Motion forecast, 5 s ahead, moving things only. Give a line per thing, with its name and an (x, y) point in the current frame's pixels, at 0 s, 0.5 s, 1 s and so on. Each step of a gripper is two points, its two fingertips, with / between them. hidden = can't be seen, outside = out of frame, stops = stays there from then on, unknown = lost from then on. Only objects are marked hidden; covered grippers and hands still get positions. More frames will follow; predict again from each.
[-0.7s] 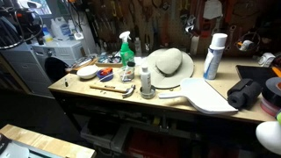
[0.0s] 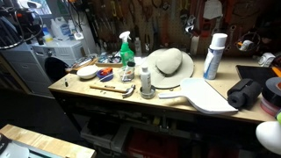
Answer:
gripper: (42, 45)/(31, 44) (48, 48)/(37, 48) (62, 67)/(52, 66) (61, 69)/(49, 69) (60, 80)/(45, 82) (64, 80)/(51, 85) (68, 79)/(55, 84) (67, 78)/(55, 82) (68, 80)/(59, 83) (68, 82)/(63, 83) (65, 80)/(63, 80)

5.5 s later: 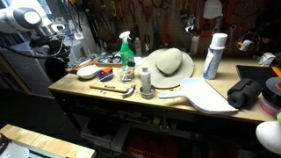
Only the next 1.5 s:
small black screwdriver: (68, 64) (84, 61) (90, 63) (94, 67)
gripper: (69, 61)/(67, 62) (86, 59)/(84, 60) (86, 67)/(85, 68) (87, 64)/(82, 66)

